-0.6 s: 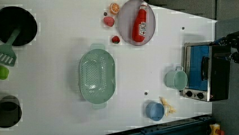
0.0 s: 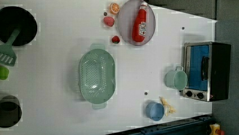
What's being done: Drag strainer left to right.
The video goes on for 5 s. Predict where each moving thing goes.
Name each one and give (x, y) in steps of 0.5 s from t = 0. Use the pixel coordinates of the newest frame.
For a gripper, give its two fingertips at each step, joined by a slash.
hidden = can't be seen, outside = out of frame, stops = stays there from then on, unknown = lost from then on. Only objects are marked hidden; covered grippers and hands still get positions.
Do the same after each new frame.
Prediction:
green oval strainer: (97, 76) (97, 76) (97, 76) (97, 76) (98, 76) (99, 75) (101, 74) (105, 72) (115, 71) (125, 70) (136, 70)
black robot gripper: outside outside outside (99, 73)/(106, 94) (100, 70)/(105, 90) (101, 67)/(104, 86) (104, 64)/(106, 82) (110, 62)/(112, 79) (119, 62)/(121, 78) (129, 60)/(130, 77) (140, 60)/(142, 76)

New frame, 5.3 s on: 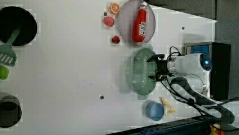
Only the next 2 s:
green oval strainer: (143, 72) (151, 70) (157, 72) (160, 73) (161, 73)
black robot gripper: (146, 61)/(148, 77) (155, 59)/(156, 75) (157, 64)/(160, 78) (162, 65)/(165, 79) (164, 65)/(168, 80)

